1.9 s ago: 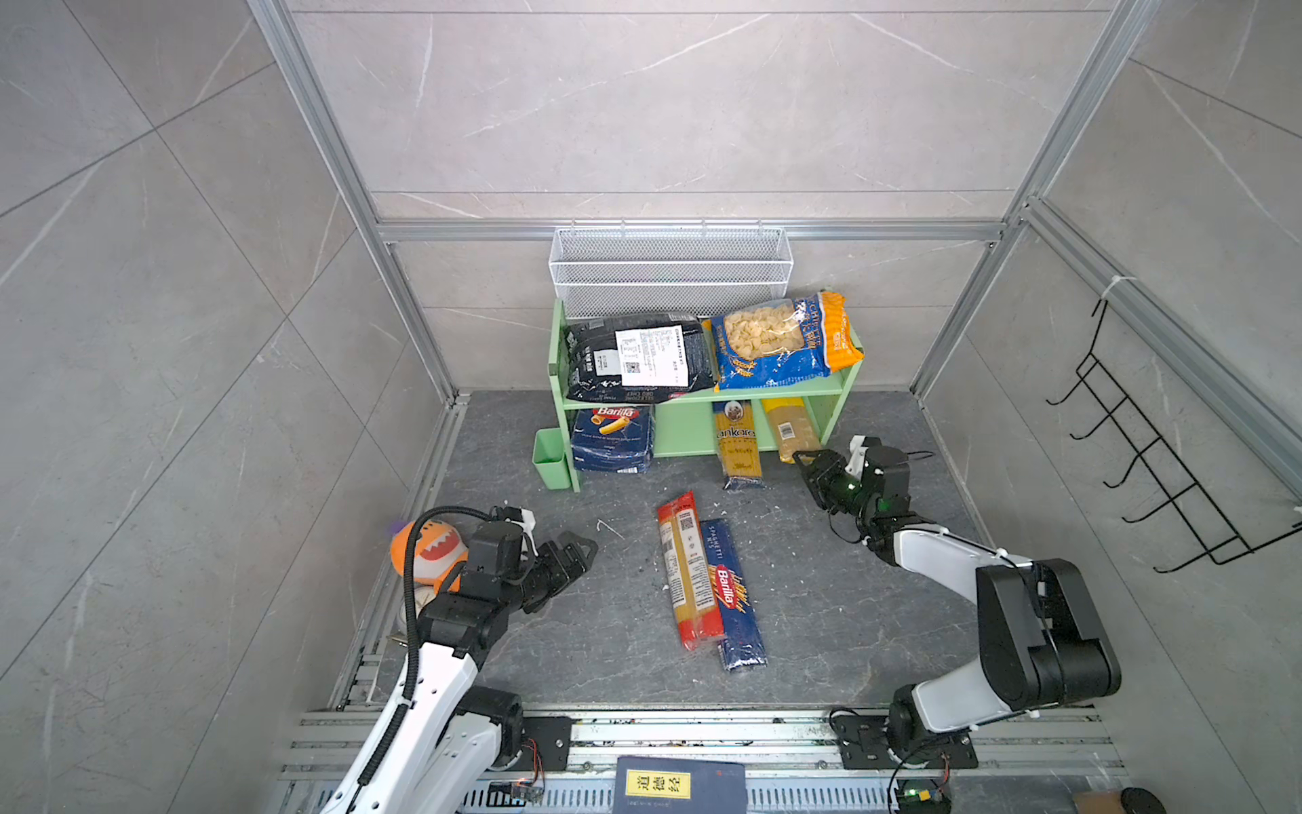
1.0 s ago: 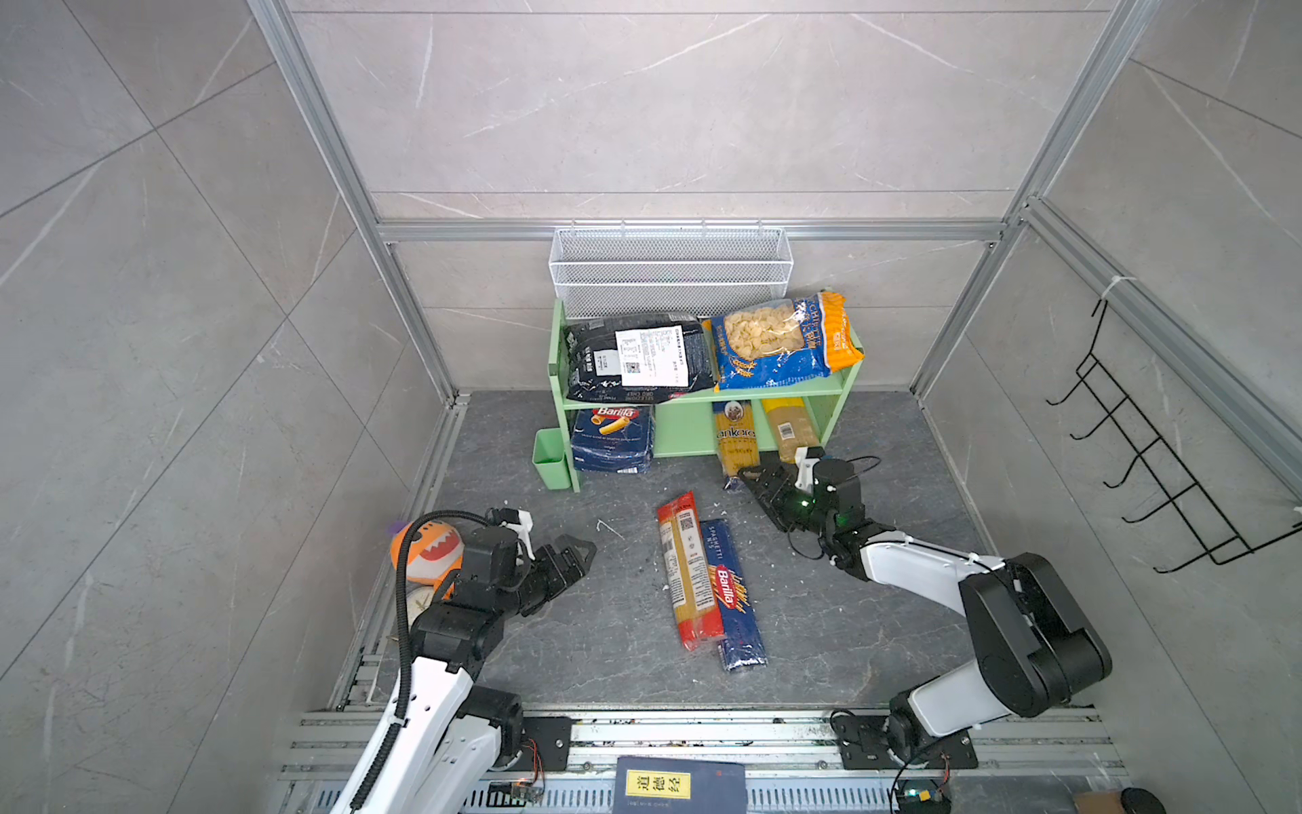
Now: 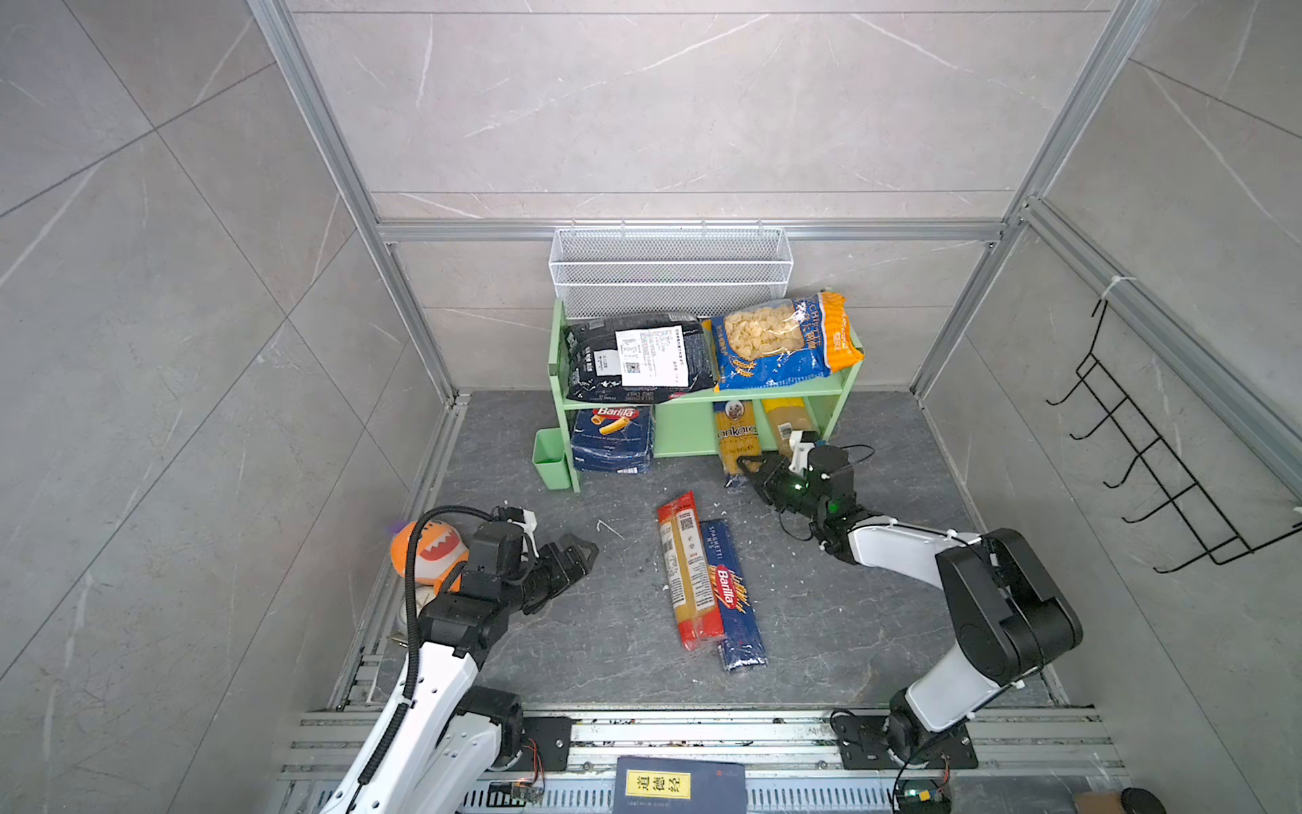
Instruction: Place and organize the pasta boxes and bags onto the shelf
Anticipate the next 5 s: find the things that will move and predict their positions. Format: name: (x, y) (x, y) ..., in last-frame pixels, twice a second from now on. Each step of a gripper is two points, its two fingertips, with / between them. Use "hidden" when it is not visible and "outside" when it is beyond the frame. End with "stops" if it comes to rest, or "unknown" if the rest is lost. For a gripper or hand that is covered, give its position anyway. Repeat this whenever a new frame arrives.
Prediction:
left gripper: (598, 547)/(572, 535) (598, 545)/(574, 533) (600, 544)/(575, 531) (597, 545)/(569, 536) (591, 557)/(563, 550) (587, 569)/(560, 563) (586, 574)/(559, 568) (586, 574)/(559, 568) (586, 572)/(559, 568) (592, 560)/(566, 553) (604, 531)/(580, 518)
right gripper: (738, 458)/(757, 488) (755, 446)/(777, 480) (758, 439)/(781, 475) (762, 480)/(784, 513) (747, 523)/(772, 549) (696, 581)/(715, 604) (666, 606)/(678, 632) (657, 594)/(669, 625) (678, 610)/(687, 639) (697, 616)/(713, 638) (702, 599)/(720, 618)

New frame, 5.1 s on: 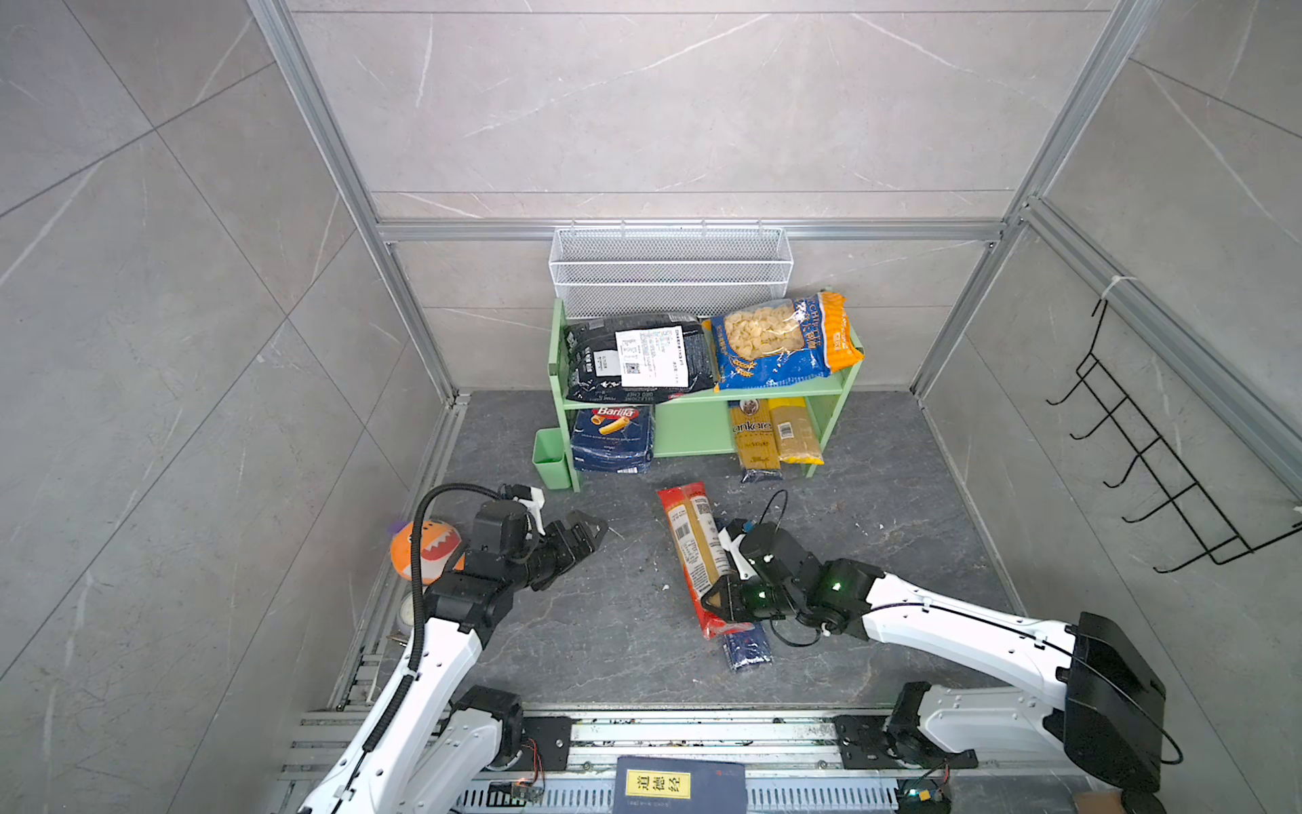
red spaghetti bag: (702, 558) (706, 531) (704, 503) (700, 476) (696, 452) (693, 436) (688, 429) (681, 424) stops
right gripper: (702, 596)/(720, 615) (704, 570)/(722, 588) (699, 541)/(718, 560) (693, 510)/(711, 527) (686, 478)/(705, 495) (681, 459)/(700, 475) (675, 449)/(694, 466) (666, 440)/(686, 458) (659, 429)/(684, 450) (666, 427)/(691, 449) (670, 427)/(694, 452)

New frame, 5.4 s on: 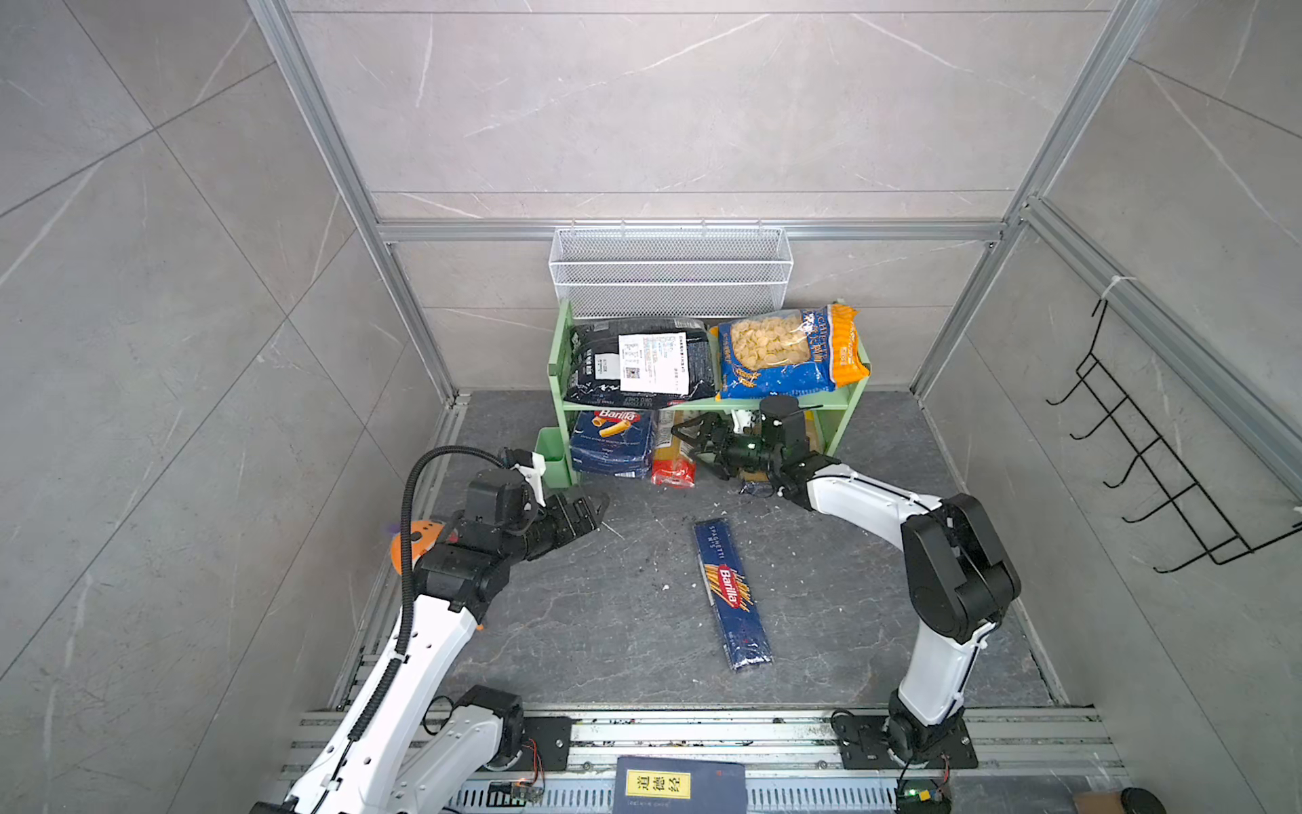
left gripper: (606, 503)/(582, 490) (608, 503)/(584, 490) (608, 503)/(584, 490) (604, 501)/(580, 488) (604, 505)/(580, 495) (612, 524)/(589, 513) (620, 536)/(598, 522) stops
right gripper: (671, 427)/(694, 454) (677, 431)/(698, 460) (686, 438)/(702, 466) (692, 446)/(704, 474) (686, 490)/(706, 517) (704, 560)/(717, 580) (728, 603)/(740, 628) (728, 617)/(745, 643) (728, 631)/(750, 658) (734, 642)/(758, 667) (747, 649)/(771, 667)

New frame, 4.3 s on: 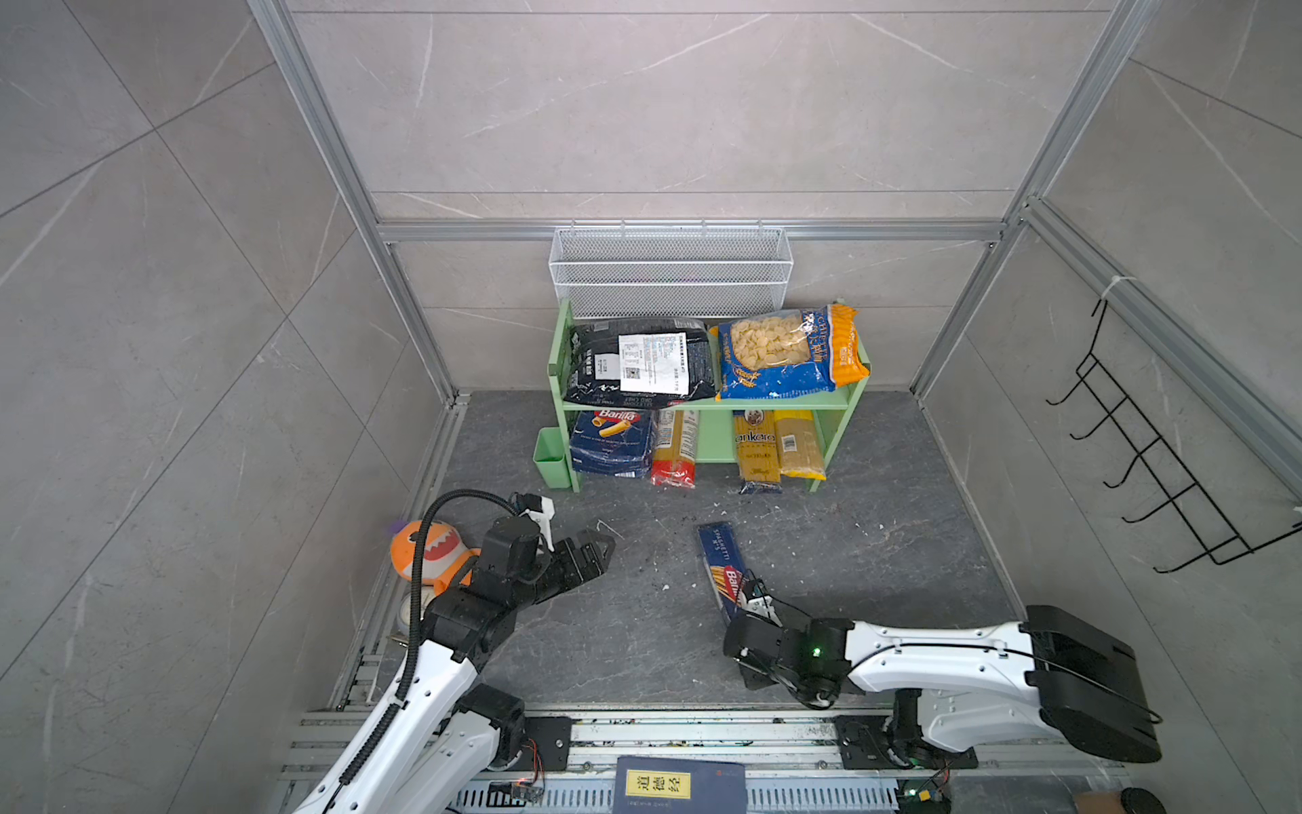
blue Barilla spaghetti bag: (734, 596) (733, 590) (731, 559) (728, 506) (725, 462) (722, 442) (719, 434) stops
right gripper: (728, 639)/(753, 667) (741, 646)/(766, 667) (744, 624)/(769, 643) (736, 565)/(760, 582) (727, 507)/(749, 520) (719, 475)/(742, 487) (712, 462)/(735, 474) (708, 454)/(730, 466) (704, 449)/(727, 461) (705, 443)/(732, 457) (715, 452)/(739, 466)

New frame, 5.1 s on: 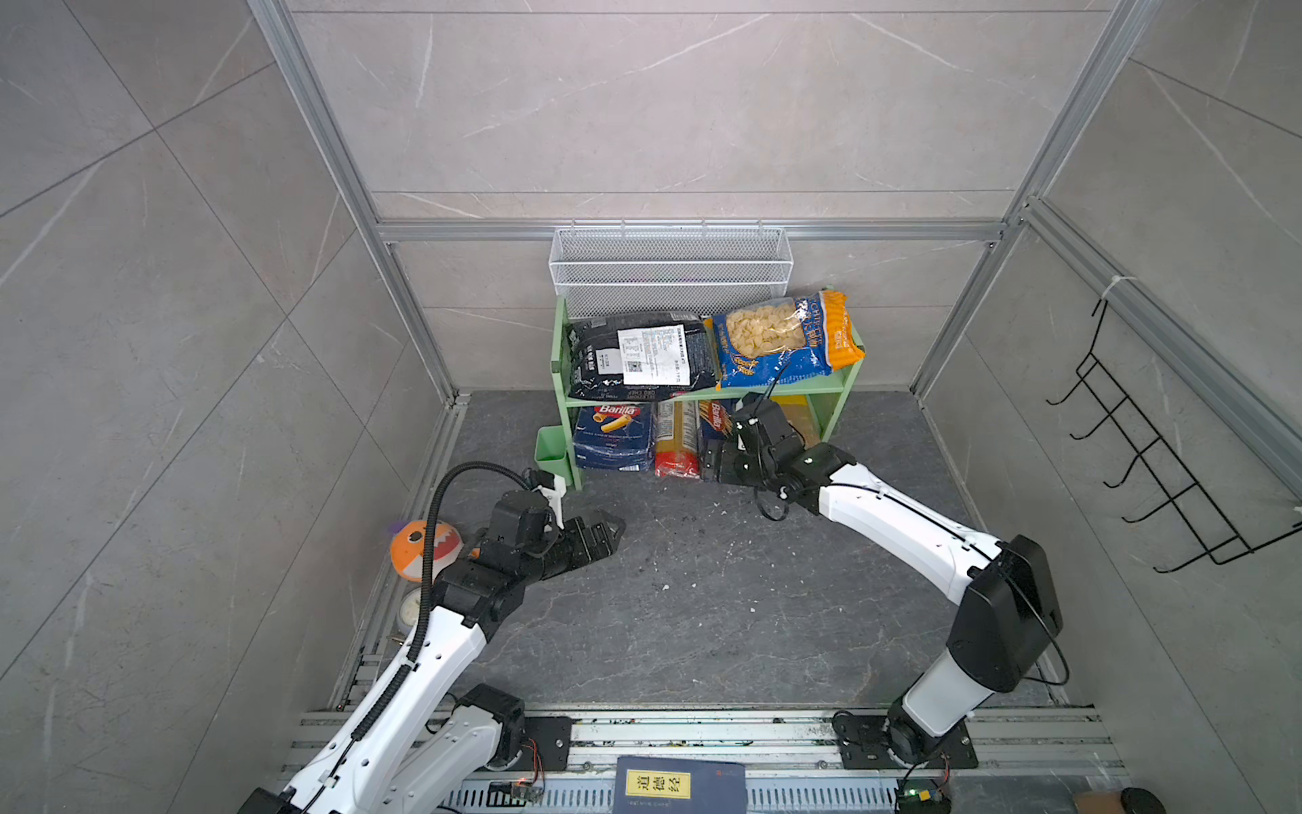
left gripper: (622, 525)/(600, 511) (621, 540)/(605, 523) (639, 548)/(632, 526) (635, 549)/(630, 525) (592, 555)/(586, 529) (552, 552)/(544, 527) (545, 546)/(537, 522) (550, 541)/(543, 517) stops
right gripper: (718, 456)/(740, 470) (749, 500)/(759, 527) (786, 530)/(789, 563) (823, 544)/(819, 584) (833, 530)/(825, 571) (857, 517)/(846, 549) (854, 511)/(844, 541) (831, 505)/(826, 537) (821, 502)/(818, 535) stops

